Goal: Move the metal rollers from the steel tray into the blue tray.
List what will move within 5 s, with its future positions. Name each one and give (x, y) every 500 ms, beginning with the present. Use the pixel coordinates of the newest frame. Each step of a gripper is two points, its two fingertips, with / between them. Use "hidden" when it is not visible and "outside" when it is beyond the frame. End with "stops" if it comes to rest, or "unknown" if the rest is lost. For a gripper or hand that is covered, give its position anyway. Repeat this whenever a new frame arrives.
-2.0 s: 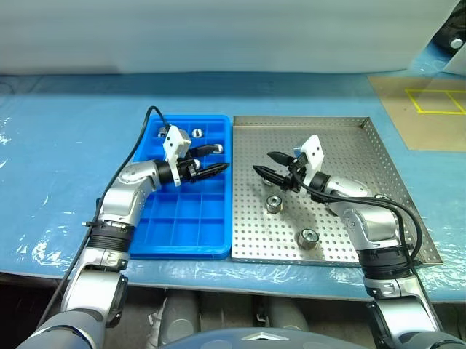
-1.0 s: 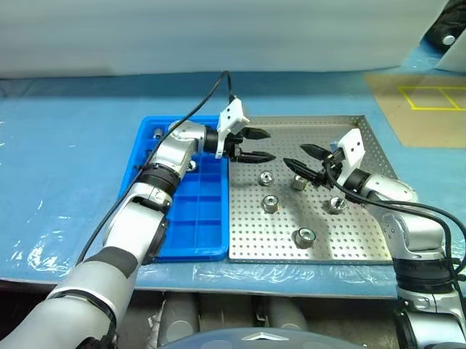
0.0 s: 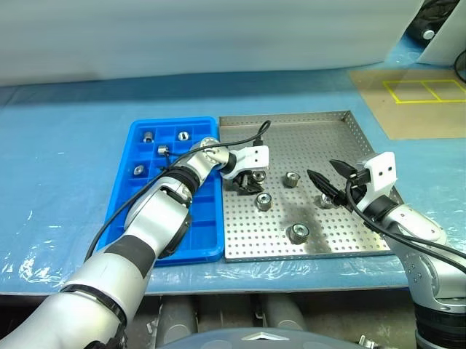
metal roller: (258, 176) (258, 177) (225, 168) (181, 160) (152, 190) (162, 187) hidden hidden (121, 217) (117, 221) (115, 222)
metal roller: (264, 201) (264, 202) (271, 204) (281, 207) (293, 210) (292, 210) (285, 208) (276, 205) (257, 200) (250, 199) (246, 194)
metal roller: (291, 179) (291, 180) (299, 183) (309, 188) hidden hidden hidden (302, 184) (285, 178) (276, 175) (275, 175)
metal roller: (327, 200) (327, 201) hidden hidden hidden hidden hidden (340, 207) (321, 197) (311, 192) (309, 192)
metal roller: (299, 233) (299, 234) (306, 238) (315, 244) (324, 250) (323, 250) (316, 245) (309, 240) (293, 230) (287, 228) (286, 227)
metal roller: hidden hidden hidden (392, 210) (408, 223) (406, 222) hidden hidden (352, 184) (346, 182) hidden
left gripper: (264, 190)/(264, 170) (262, 186)/(265, 173) (232, 177)/(232, 163) (190, 169)/(186, 151) (163, 196)/(156, 182) (173, 193)/(165, 179) (208, 185)/(200, 166) (250, 175)/(245, 152) (263, 205)/(266, 182) (260, 216)/(265, 194) (257, 208)/(261, 192)
right gripper: (307, 170)/(329, 161) (309, 171)/(332, 161) (264, 168)/(279, 153) (208, 167)/(214, 145) (199, 174)/(202, 151) (205, 175)/(208, 153) (234, 169)/(242, 149) (269, 161)/(283, 144) (298, 183)/(319, 170) (305, 184)/(328, 172) (298, 179)/(320, 167)

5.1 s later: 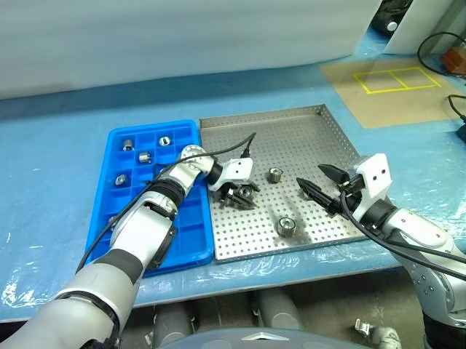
metal roller: (115, 222) hidden (151, 198) (154, 198) (152, 198) (151, 199) (130, 212) (121, 219) (115, 225) (112, 228) (111, 230)
metal roller: (245, 193) (224, 156) (166, 176) (170, 180) (178, 180) (176, 181) (156, 189) (147, 194) (140, 198) stops
metal roller: (275, 175) (280, 176) (312, 188) (314, 188) (311, 188) (309, 186) (290, 179) (280, 176) (275, 174) (275, 177) (262, 170)
metal roller: (309, 192) (316, 195) hidden hidden (347, 212) (348, 211) (326, 198) (316, 193) (309, 189) stops
metal roller: (286, 227) (291, 230) (316, 244) (317, 243) (315, 242) (314, 242) (297, 233) (290, 228) (285, 226) stops
metal roller: hidden hidden (394, 212) (395, 212) (393, 211) hidden hidden hidden (345, 178) (341, 175) (340, 174)
left gripper: (257, 207)/(260, 190) (238, 169)/(240, 153) (182, 182)/(176, 167) (188, 183)/(179, 164) (198, 180)/(186, 153) (243, 163)/(232, 135) (308, 159)/(292, 136) (300, 176)/(288, 155) (289, 182)/(279, 165) (287, 184)/(277, 169) (275, 176)/(267, 163)
right gripper: (296, 178)/(318, 166) (270, 164)/(287, 147) (226, 161)/(233, 140) (227, 166)/(233, 146) (232, 169)/(239, 148) (259, 162)/(272, 143) (302, 164)/(324, 151) (313, 163)/(336, 151) (319, 162)/(344, 151) (319, 159)/(344, 148) (304, 158)/(327, 144)

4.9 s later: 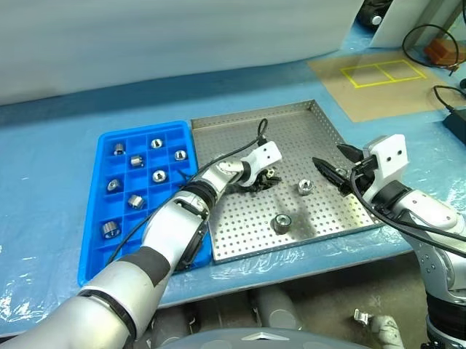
metal roller: (111, 230) hidden (136, 210) hidden hidden hidden (149, 201) hidden hidden hidden (135, 209)
metal roller: (135, 201) (148, 195) (168, 186) (181, 180) (178, 180) (181, 180) (176, 182) (166, 185) (161, 188) stops
metal roller: (269, 174) (234, 155) (196, 165) (167, 209) (164, 224) (175, 224) (171, 226) (163, 230) (158, 233) stops
metal roller: (305, 187) (317, 193) (333, 201) hidden hidden hidden (346, 211) (335, 204) (328, 199) (321, 198) (306, 160)
metal roller: (282, 224) (291, 228) (308, 237) (317, 243) (315, 243) (317, 243) (313, 241) (305, 236) (299, 233) stops
metal roller: (340, 174) hidden hidden (396, 212) (393, 211) (395, 212) hidden hidden hidden (373, 195) hidden
left gripper: (282, 180)/(273, 167) (250, 163)/(245, 149) (212, 175)/(209, 159) (183, 219)/(181, 202) (178, 236)/(180, 218) (202, 205)/(197, 179) (244, 191)/(242, 165) (253, 200)/(254, 174) (252, 205)/(254, 179) (248, 205)/(249, 179) (230, 188)/(232, 163)
right gripper: (312, 158)/(336, 145) (273, 157)/(289, 139) (237, 165)/(246, 143) (216, 178)/(221, 156) (218, 182)/(222, 160) (228, 178)/(232, 156) (288, 182)/(302, 167) (305, 191)/(317, 180) (313, 190)/(321, 185) (307, 190)/(315, 185) (290, 156)/(298, 149)

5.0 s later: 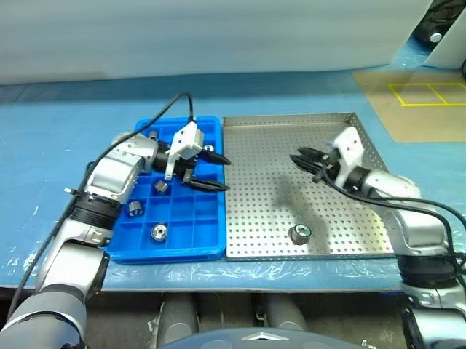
metal roller: (135, 209) (147, 201) (156, 197) (157, 196) (149, 201) hidden hidden hidden hidden (137, 208) (144, 204)
metal roller: (161, 187) (174, 183) (182, 179) (183, 179) (176, 182) hidden hidden hidden hidden (162, 188) (170, 185)
metal roller: (159, 233) (169, 227) (177, 223) (178, 222) (171, 226) (157, 233) (159, 233) (160, 233) (160, 233) (160, 233) (166, 229)
metal roller: (306, 160) (252, 159) (229, 167) (229, 182) (221, 184) hidden hidden hidden hidden (207, 186) (211, 185)
metal roller: (300, 234) (311, 241) (318, 245) (319, 246) (313, 242) (299, 233) (298, 233) (300, 236) (301, 224) (289, 193) (238, 176)
metal roller: hidden (393, 211) (397, 214) (398, 215) hidden hidden (367, 194) (369, 196) (370, 197) (369, 196) hidden
left gripper: (230, 188)/(232, 163) (189, 186)/(185, 161) (175, 188)/(168, 163) (182, 188)/(177, 162) (230, 188)/(229, 163) (250, 201)/(253, 175) (249, 212)/(252, 186) (247, 215)/(248, 189) (244, 212)/(245, 186) (229, 200)/(229, 175) (187, 187)/(183, 161)
right gripper: (290, 156)/(298, 149) (237, 160)/(241, 151) (215, 167)/(218, 156) (216, 175)/(220, 158) (275, 182)/(285, 168) (300, 214)/(315, 201) (296, 233)/(309, 220) (291, 228)/(297, 220) (292, 217)/(298, 209) (280, 188)/(286, 180) (230, 172)/(233, 163)

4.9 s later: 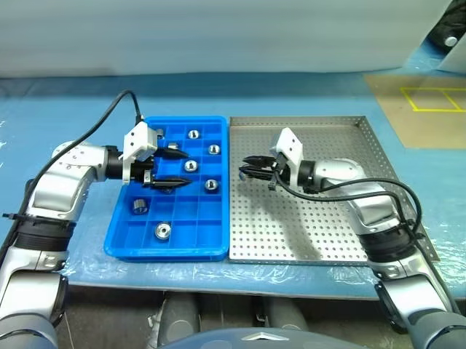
metal roller: (140, 207) (159, 195) (164, 193) (158, 195) hidden hidden hidden hidden hidden (136, 209) (151, 200)
metal roller: (166, 186) (186, 178) (190, 177) (185, 178) hidden hidden hidden (160, 188) (157, 189) hidden (181, 180)
metal roller: (163, 230) (179, 222) (183, 220) (178, 221) (161, 231) (156, 234) (157, 233) (159, 232) (157, 234) (159, 234) (172, 226)
metal roller: (211, 185) hidden hidden (227, 182) (208, 184) (202, 185) hidden hidden hidden (208, 185) (221, 184)
metal roller: (246, 174) (203, 187) (205, 203) (201, 205) (182, 211) (177, 213) (178, 213) (180, 212) (177, 213) (181, 212) (194, 208)
metal roller: hidden (400, 218) (407, 222) (400, 216) (372, 198) (365, 192) (365, 192) (365, 193) (359, 190) (286, 172) (246, 193)
left gripper: (191, 181)/(189, 156) (167, 210)/(159, 183) (168, 204)/(159, 176) (205, 185)/(200, 160) (248, 187)/(247, 161) (255, 192)/(256, 166) (254, 194)/(254, 169) (252, 195)/(252, 170) (246, 194)/(247, 168) (225, 197)/(225, 171) (198, 225)/(194, 196)
right gripper: (239, 169)/(242, 160) (194, 185)/(195, 175) (199, 193)/(199, 175) (241, 164)/(247, 150) (326, 156)/(343, 148) (346, 171)/(369, 167) (349, 182)/(369, 178) (351, 190)/(364, 185) (344, 188)/(356, 183) (272, 177)/(282, 164) (238, 205)/(239, 189)

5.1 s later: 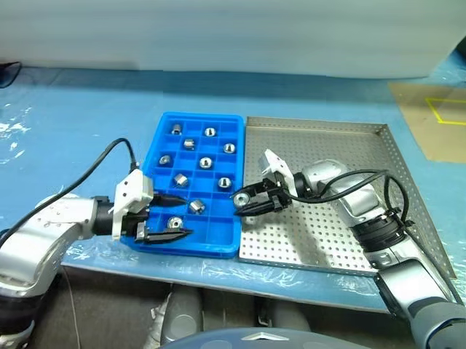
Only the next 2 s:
metal roller: (154, 198) (161, 194) (164, 193) hidden hidden
metal roller: (181, 180) (187, 178) (190, 178) (177, 181) (167, 185)
metal roller: (175, 224) (181, 221) (183, 220) (172, 225) (165, 228)
metal roller: (224, 183) (231, 183) (234, 183) (222, 185) (213, 185)
metal roller: (197, 207) (203, 204) (206, 204) (194, 207) (186, 209)
metal roller: (241, 200) (235, 215) (230, 225) (219, 228) (213, 229)
left gripper: (193, 231)/(187, 202) (196, 221)/(190, 192) (204, 207)/(197, 178) (225, 177)/(216, 156) (236, 166)/(224, 148)
right gripper: (234, 213)/(232, 196) (233, 215)/(230, 196) (234, 207)/(232, 185) (265, 171)/(276, 156) (276, 156)/(295, 145)

